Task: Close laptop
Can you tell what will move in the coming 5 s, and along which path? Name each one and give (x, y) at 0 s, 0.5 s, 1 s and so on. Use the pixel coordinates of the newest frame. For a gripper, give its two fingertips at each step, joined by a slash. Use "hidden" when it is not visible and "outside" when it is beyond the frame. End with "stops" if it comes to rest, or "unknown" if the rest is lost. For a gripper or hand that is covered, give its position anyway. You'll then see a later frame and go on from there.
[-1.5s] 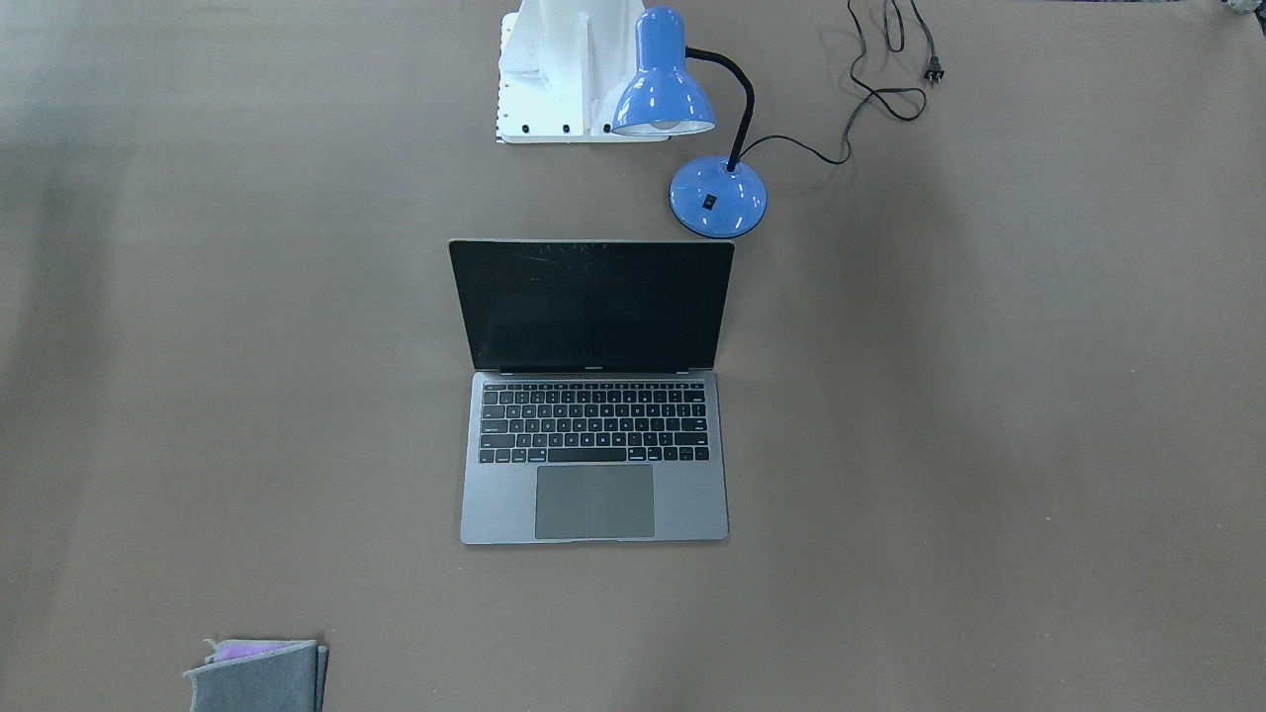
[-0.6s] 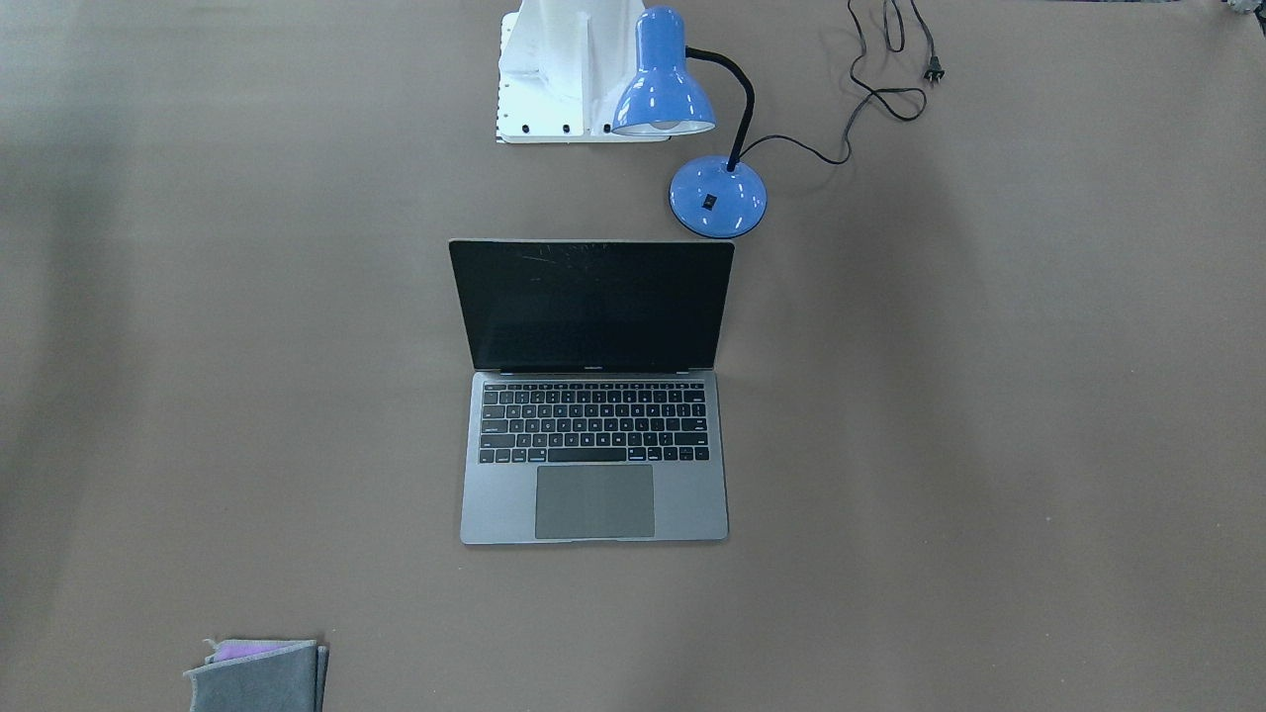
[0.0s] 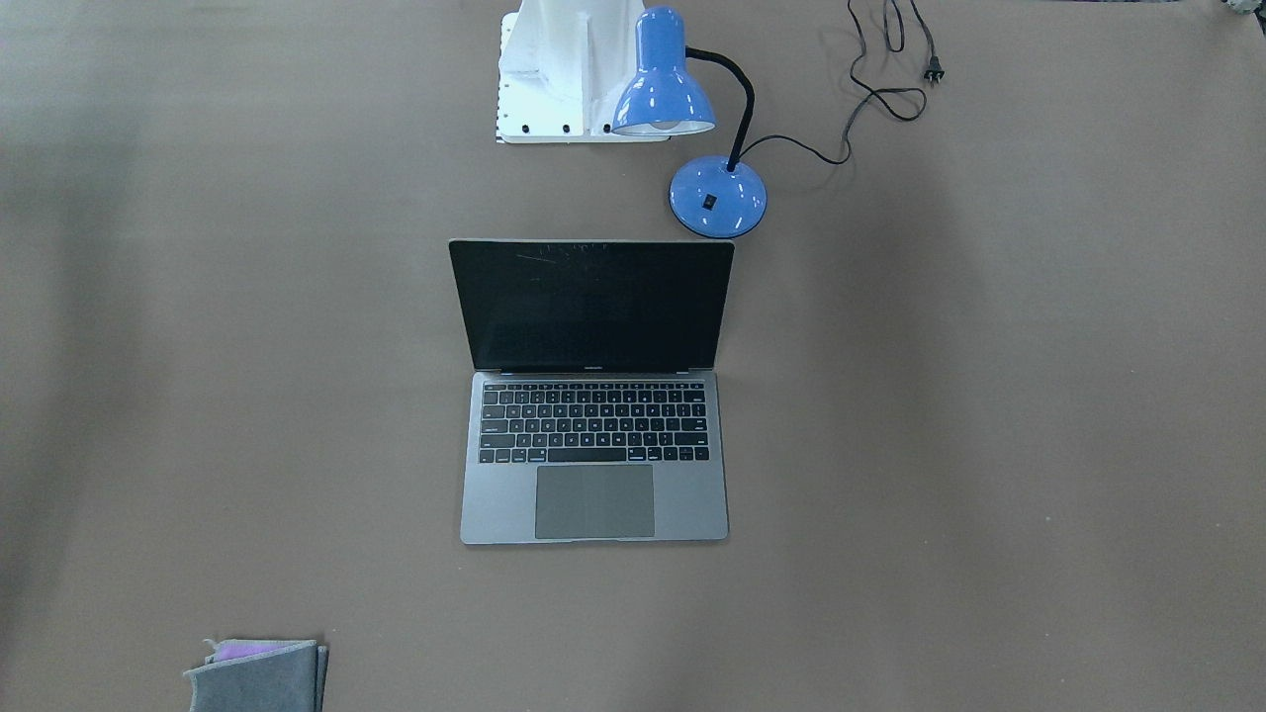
robot's left gripper: outside outside outside (1258, 289)/(1179, 251) (1053, 271)/(996, 230) (881, 242)/(858, 223) (761, 218)/(761, 218) (716, 211)/(716, 211) (699, 210)/(699, 210) (692, 219)/(692, 219) (699, 241)/(699, 241)
robot's right gripper: outside outside outside (24, 240)/outside (170, 232)/(117, 251) (248, 220)/(244, 222) (334, 202)/(334, 202) (411, 194)/(411, 194) (457, 209)/(457, 209) (475, 231)/(475, 231) (480, 247)/(480, 247)

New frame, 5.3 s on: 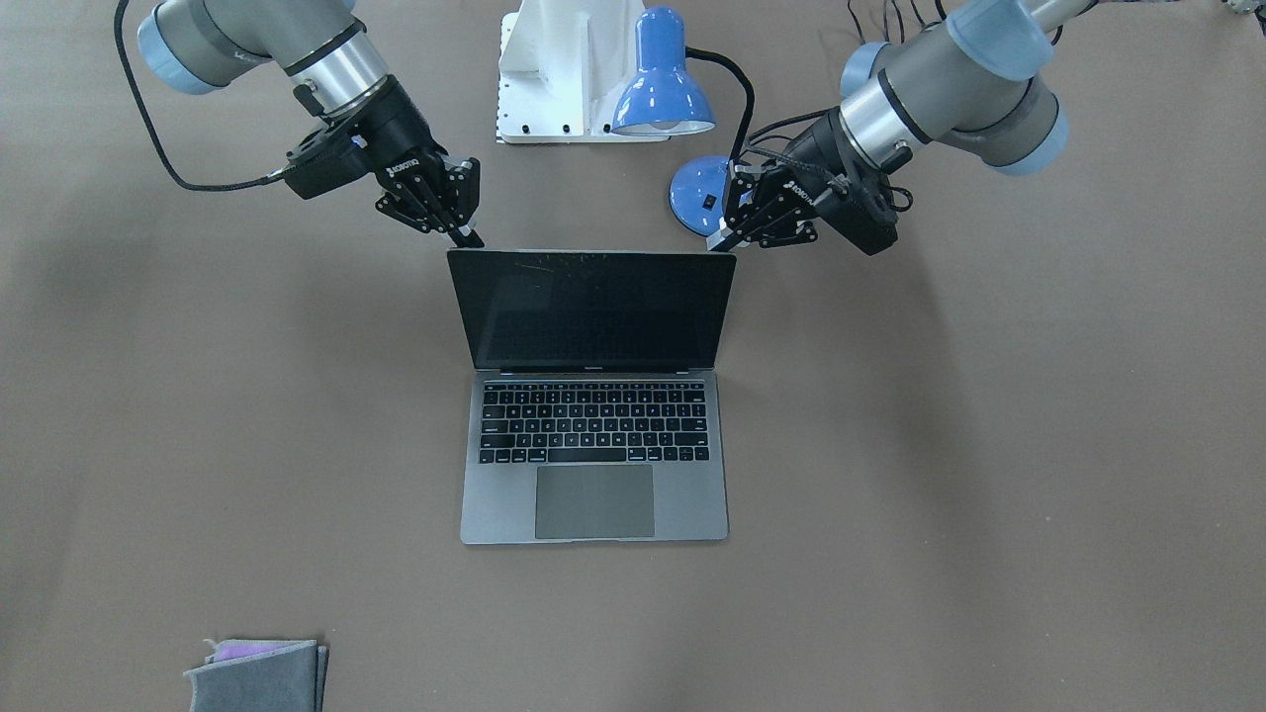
silver laptop: (594, 396) (594, 418) (594, 445) (594, 449) stops
robot's left gripper: (706, 254)/(706, 254) (711, 285)/(711, 285) (713, 313)/(713, 313) (705, 372)/(705, 372) (711, 429)/(711, 429) (720, 480)/(720, 480) (720, 500)/(720, 500) (710, 492)/(710, 492) (726, 437)/(725, 437) (926, 369)/(879, 362) (1189, 344)/(1093, 324)
robot's right gripper: (480, 255)/(480, 255) (474, 290)/(474, 290) (463, 351)/(463, 351) (456, 406)/(456, 406) (456, 425)/(456, 425) (464, 457)/(464, 457) (463, 486)/(463, 486) (466, 482)/(466, 482) (370, 466)/(368, 466) (194, 457)/(141, 457) outside

